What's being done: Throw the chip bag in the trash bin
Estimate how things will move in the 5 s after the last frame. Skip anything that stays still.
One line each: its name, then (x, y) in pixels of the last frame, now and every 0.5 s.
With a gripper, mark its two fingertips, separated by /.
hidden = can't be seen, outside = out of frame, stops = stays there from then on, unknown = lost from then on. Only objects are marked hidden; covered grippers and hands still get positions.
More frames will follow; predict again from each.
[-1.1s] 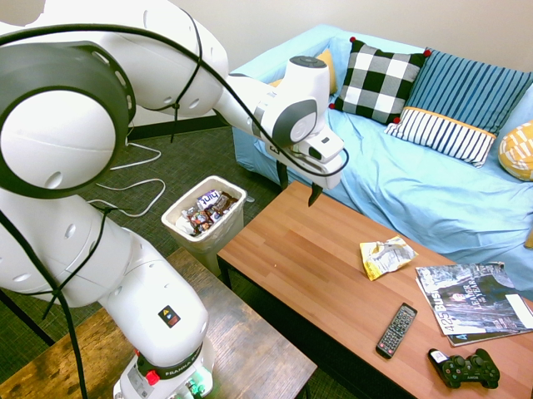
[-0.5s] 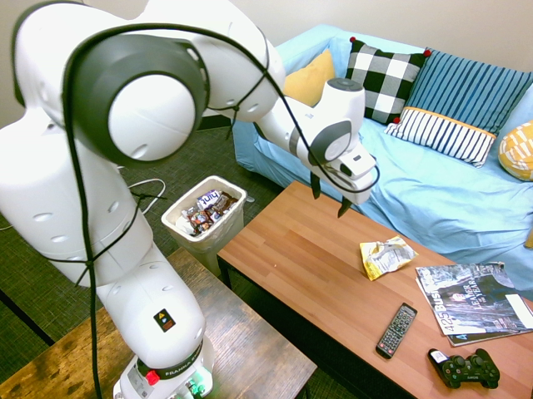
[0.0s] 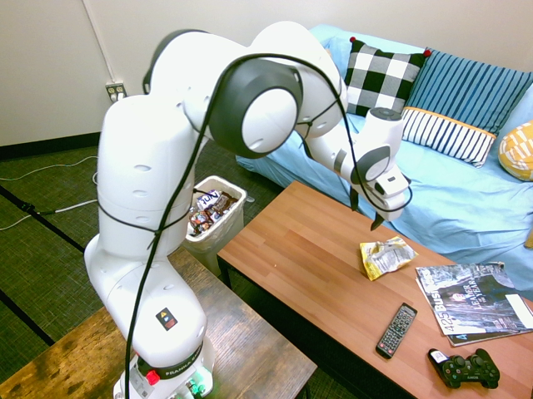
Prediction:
yellow and white chip bag: (386, 257) (386, 257) (388, 259) (389, 261) (389, 260) (364, 237) (311, 192) (256, 171) (216, 182) (205, 190) (207, 194)
gripper: (372, 226)/(354, 208) (390, 249)/(376, 231) (393, 261)/(381, 243) (390, 262)/(381, 246) (388, 257)/(383, 248) (376, 225)/(375, 225) (310, 179)/(310, 179) (251, 158)/(251, 158) (206, 168)/(206, 168) (199, 183)/(199, 183) (203, 183)/(201, 182)

